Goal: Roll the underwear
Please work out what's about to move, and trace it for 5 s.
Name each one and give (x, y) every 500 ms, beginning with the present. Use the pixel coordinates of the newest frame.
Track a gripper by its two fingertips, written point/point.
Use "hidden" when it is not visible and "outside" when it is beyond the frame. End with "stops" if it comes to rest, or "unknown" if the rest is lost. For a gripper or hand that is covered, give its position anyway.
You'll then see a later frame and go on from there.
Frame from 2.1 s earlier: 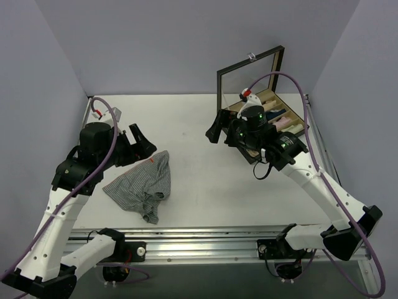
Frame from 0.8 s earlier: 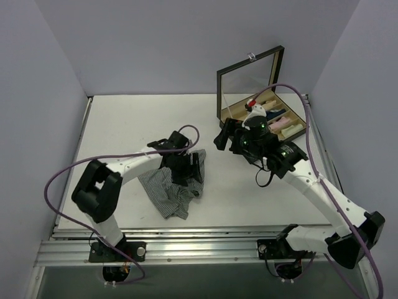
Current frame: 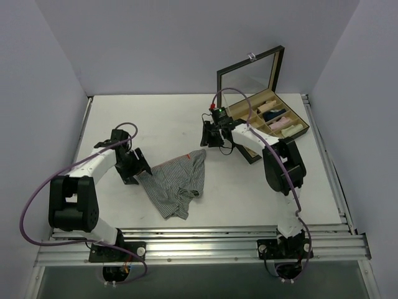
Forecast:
grey striped underwear: (175, 183) (175, 183) (175, 183) (175, 176) (171, 142) (176, 146) (173, 174) (177, 186) (173, 184) (168, 181) (176, 177)
left gripper: (137, 184)/(152, 174) (136, 189)/(150, 179) (139, 184)/(149, 176) (143, 168)/(145, 167) (135, 138)/(136, 137) (131, 147)/(133, 145) (125, 172)/(126, 170) (135, 174)/(136, 172) (132, 176)/(133, 174) (128, 177)/(130, 176) (137, 178)/(139, 177)
right gripper: (201, 145)/(209, 147) (201, 150)/(208, 151) (201, 151)/(207, 151) (204, 144)/(206, 145) (208, 114)/(210, 116) (211, 119)/(213, 121) (211, 150)/(213, 152) (203, 147)/(205, 149) (195, 159)/(198, 162) (186, 172)/(191, 175) (204, 169)/(208, 171)

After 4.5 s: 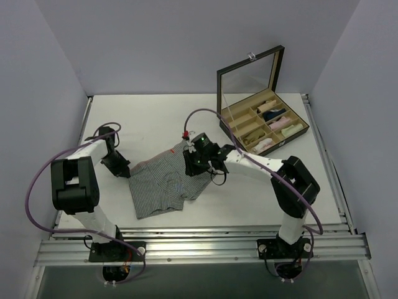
grey striped underwear: (168, 181) (177, 177) (183, 173) (185, 172) (185, 172) (185, 172) (185, 172) (185, 172) (181, 173) (171, 174) (166, 173)
left gripper: (128, 178)/(130, 176) (137, 178)/(139, 177) (144, 178)/(146, 177) (145, 178)/(147, 177) (144, 179)/(146, 178) (144, 179)/(146, 178) (144, 179)/(146, 178) (143, 180)/(145, 178) (138, 181)/(140, 179) (127, 177)/(129, 176) (132, 161)/(134, 160)
right gripper: (186, 173)/(190, 176) (205, 168)/(208, 171) (198, 175)/(202, 179) (163, 200)/(169, 208) (155, 216)/(162, 226) (157, 217)/(163, 226) (159, 218)/(163, 225) (163, 219)/(165, 222) (164, 219)/(165, 221) (158, 221)/(160, 222) (160, 206)/(162, 208)

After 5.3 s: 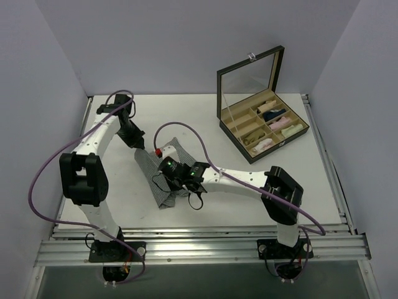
grey striped underwear: (166, 171) (172, 166) (179, 162) (188, 162) (189, 160) (187, 162) (183, 170) stops
left gripper: (142, 149)/(144, 148) (158, 135)/(160, 134) (173, 132)/(175, 131) (195, 144)/(198, 143) (184, 130)/(192, 126) (176, 140)/(184, 136) (182, 151)/(192, 147) (191, 154)/(202, 152) (197, 154)/(206, 152) (201, 155)/(205, 154) (201, 154)/(204, 154)
right gripper: (170, 189)/(172, 191) (182, 175)/(184, 177) (197, 173)/(199, 175) (206, 174)/(207, 176) (213, 166)/(215, 169) (208, 174)/(211, 177) (198, 187)/(201, 191) (198, 190)/(202, 194) stops

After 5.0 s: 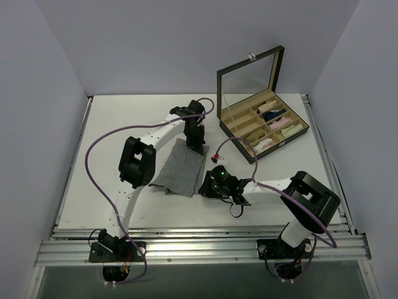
left gripper: (201, 154)/(204, 154) (198, 154)/(207, 153) (203, 152)/(205, 151) (202, 150)/(207, 148) (188, 151)/(197, 147) (163, 168)/(166, 167) (155, 179)/(158, 178) (153, 177)/(160, 176) (150, 182)/(158, 180) (146, 184)/(155, 181) (144, 183)/(153, 179)
right gripper: (198, 192)/(202, 196) (198, 192)/(202, 196) (198, 192)/(201, 195) (196, 191)/(201, 195) (195, 184)/(200, 188) (197, 179)/(199, 181) (199, 180)/(201, 182) (199, 180)/(200, 182) (197, 186)/(199, 188) (195, 189)/(197, 191) (199, 188)/(201, 190)

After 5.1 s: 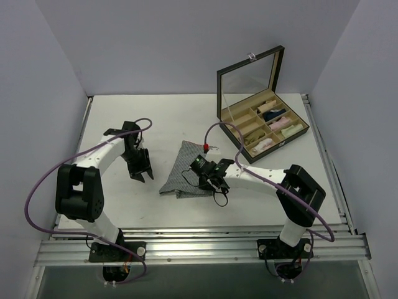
grey striped underwear: (191, 171) (195, 174) (198, 174) (198, 174) (198, 174) (198, 174) (198, 174) (187, 176) stops
left gripper: (144, 183)/(153, 179) (147, 181)/(157, 177) (155, 187)/(164, 182) (153, 174)/(158, 171) (150, 161)/(152, 160) (151, 151)/(154, 150) (163, 162)/(166, 160) (165, 172)/(171, 170) (177, 184)/(185, 182) (184, 192)/(192, 192) (187, 196)/(195, 195)
right gripper: (200, 188)/(202, 189) (203, 193)/(205, 194) (207, 190)/(210, 191) (210, 186)/(213, 187) (213, 181)/(216, 183) (217, 181)/(219, 183) (225, 184)/(228, 186) (202, 197)/(204, 199) (215, 170)/(219, 173) (217, 158)/(223, 162) (210, 157)/(218, 161)

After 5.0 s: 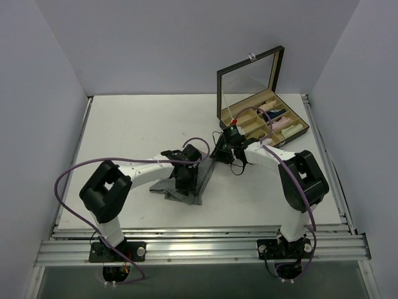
left gripper: (187, 196)/(195, 195) (191, 195)/(193, 194) (194, 189)/(201, 188) (166, 170)/(175, 167) (159, 186)/(166, 184) (170, 189)/(175, 188) (182, 187)/(185, 186) (183, 196)/(185, 195) (182, 196)/(185, 195) stops
right gripper: (210, 156)/(218, 161) (211, 157)/(216, 161) (208, 164)/(218, 168) (198, 181)/(208, 185) (198, 189)/(205, 192) (205, 191)/(207, 193) (205, 190)/(208, 192) (196, 189)/(199, 191) (188, 183)/(193, 186) (193, 170)/(202, 174) (200, 171)/(207, 174)

